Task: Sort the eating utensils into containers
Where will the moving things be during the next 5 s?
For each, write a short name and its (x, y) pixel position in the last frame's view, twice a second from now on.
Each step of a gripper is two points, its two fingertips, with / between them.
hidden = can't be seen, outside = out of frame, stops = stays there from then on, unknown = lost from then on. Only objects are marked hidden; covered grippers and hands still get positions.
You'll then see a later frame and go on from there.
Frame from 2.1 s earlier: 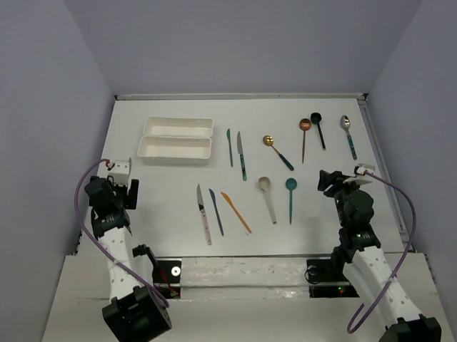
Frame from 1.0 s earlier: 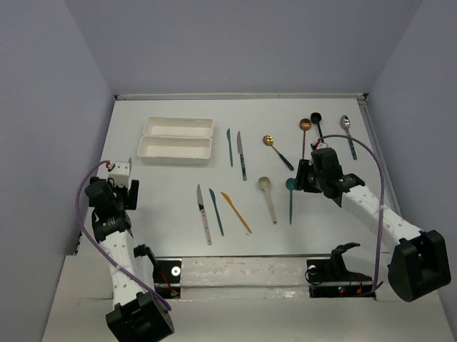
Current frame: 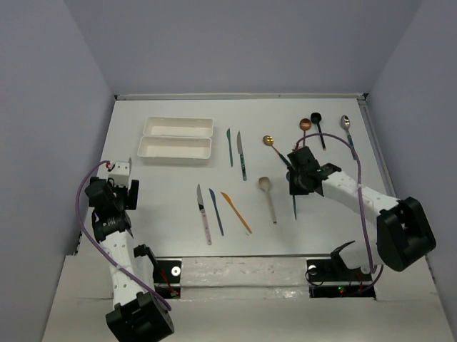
teal plastic spoon: (293, 193) (198, 90) (184, 114) hidden hidden (186, 133) (186, 133) (186, 133) (186, 133) (186, 133) hidden
steel knife with dark handle: (126, 187) (126, 187) (126, 187) (126, 187) (126, 187) (126, 187) (126, 187) (121, 185) (116, 179) (117, 157) (132, 132)
robot's left gripper: (100, 192)/(127, 194) (99, 193)/(126, 194) (99, 194)/(125, 195) (98, 195)/(125, 195) (105, 194)/(129, 196) (108, 198)/(127, 201) (114, 197)/(126, 199) (118, 192)/(120, 192) (111, 189)/(113, 189) (111, 168)/(113, 168) (128, 149)/(130, 150)
robot's right gripper: (293, 191)/(293, 191) (201, 91)/(201, 91) (178, 120)/(178, 120) (181, 125)/(181, 125) (185, 132)/(188, 122) (185, 121)/(195, 101) (185, 137)/(196, 118) (180, 144)/(191, 125) (177, 150)/(188, 131) (159, 152)/(173, 134) (140, 139)/(151, 130)

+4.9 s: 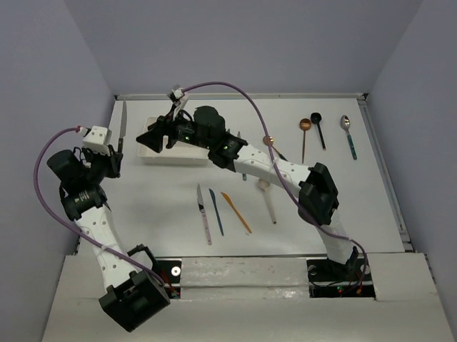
steel knife with dark handle: (121, 136) (161, 120) (161, 118) (160, 120) (166, 123) (170, 107) hidden hidden (179, 150) stops
robot's left gripper: (120, 152)/(122, 152) (155, 136)/(157, 137) (157, 134)/(159, 135) (157, 137)/(159, 137) (161, 139)/(163, 140) (131, 139)/(158, 145) (109, 153)/(138, 154) (111, 153)/(140, 155) (112, 154)/(141, 156) (113, 156)/(142, 159) (114, 157)/(143, 160)
robot's right gripper: (136, 138)/(147, 128) (169, 138)/(182, 131) (165, 137)/(176, 133) (154, 135)/(163, 131) (157, 129)/(159, 129) (159, 108)/(160, 108) (186, 133)/(186, 132) (182, 144)/(183, 143) (179, 150)/(182, 139) (194, 121)/(209, 108) (239, 159)/(252, 154)

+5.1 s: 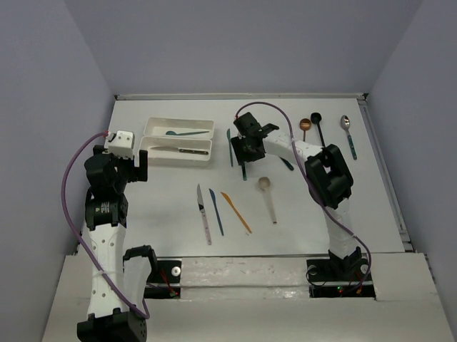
steel knife with green handle: (241, 156) (245, 158) (235, 134) (164, 131) (177, 147) (179, 150) (179, 150) (179, 150) (179, 150) (179, 150) hidden
steel knife with pink handle: (204, 214) (204, 214) (204, 214) (204, 214) (204, 214) (204, 214) (204, 214) (204, 214) (198, 202) (180, 144) (169, 137)
robot's left gripper: (115, 157)/(143, 160) (114, 157)/(143, 160) (108, 166)/(136, 167) (98, 168)/(126, 166) (99, 167)/(128, 166) (101, 168)/(129, 168) (101, 168)/(129, 168) (102, 167)/(130, 167) (103, 167)/(131, 168) (103, 177)/(130, 175) (99, 172)/(126, 167)
robot's right gripper: (241, 163)/(252, 160) (243, 162)/(249, 160) (247, 143)/(247, 143) (167, 133)/(167, 133) (182, 148)/(184, 141) (189, 143)/(200, 129) (193, 214)/(208, 204) (200, 223)/(213, 215) (205, 215)/(205, 215) (189, 160)/(189, 160) (177, 140)/(177, 140)

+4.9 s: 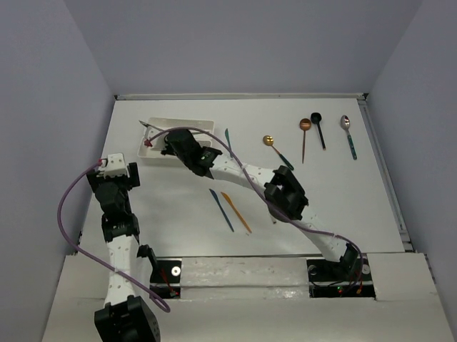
steel knife with pink handle: (169, 136) (171, 146) (177, 153) (179, 156) (179, 156) (179, 156) (179, 156) hidden hidden (179, 156) (179, 156)
blue plastic knife: (221, 210) (221, 210) (221, 210) (221, 210) (221, 210) (221, 210) (172, 139) (166, 140) hidden (176, 153) (176, 153)
robot's right gripper: (176, 135)/(176, 135) (177, 148)/(178, 143) (189, 152)/(196, 138) (216, 205)/(226, 197) (220, 215)/(227, 211) (223, 212)/(223, 212) (184, 145)/(184, 145) (174, 140)/(174, 140) (179, 148)/(180, 140) (187, 145)/(197, 129) (226, 210)/(241, 198)

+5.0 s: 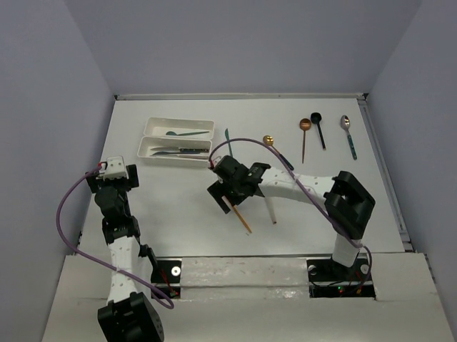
orange plastic knife: (236, 212) (236, 212) (233, 209) (169, 128) (179, 141) (177, 155) stops
teal plastic knife: (230, 147) (230, 147) (230, 147) (230, 147) (230, 147) (230, 147) (230, 147) (230, 147) (229, 147) (235, 135) hidden
robot's left gripper: (97, 170)/(125, 165) (97, 170)/(125, 166) (98, 170)/(125, 166) (97, 170)/(125, 166) (97, 170)/(125, 166) (97, 170)/(125, 166) (97, 170)/(125, 166) (97, 170)/(125, 166) (97, 170)/(125, 166) (97, 170)/(125, 166) (104, 151)/(133, 152)
robot's right gripper: (223, 208)/(239, 195) (228, 216)/(239, 209) (232, 207)/(232, 207) (170, 127)/(170, 127) (177, 139)/(177, 139) (177, 142)/(180, 133) (223, 102)/(233, 98) (222, 148)/(232, 142) (229, 146)/(229, 146) (231, 131)/(231, 131) (175, 134)/(175, 134)

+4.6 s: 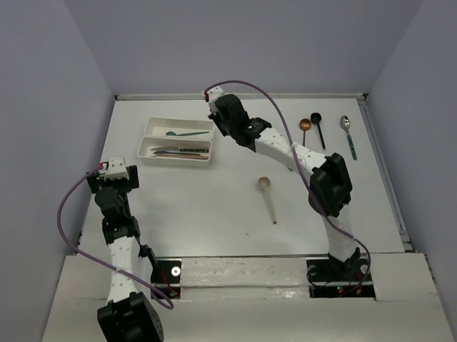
beige spoon: (268, 198) (268, 198) (268, 198) (268, 198) (268, 198) (265, 194) (238, 158) (189, 107) hidden hidden (186, 133)
robot's left gripper: (98, 170)/(126, 166) (108, 154)/(136, 155) (114, 163)/(141, 165) stops
robot's right gripper: (221, 121)/(221, 121) (179, 140)/(179, 140) (183, 150)/(186, 140) (210, 138)/(229, 124) (261, 204)/(280, 197) (268, 201)/(274, 200) (243, 156)/(243, 156) (182, 114)/(182, 114) (184, 121)/(186, 117) (184, 126)/(190, 115) (246, 105)/(266, 93)

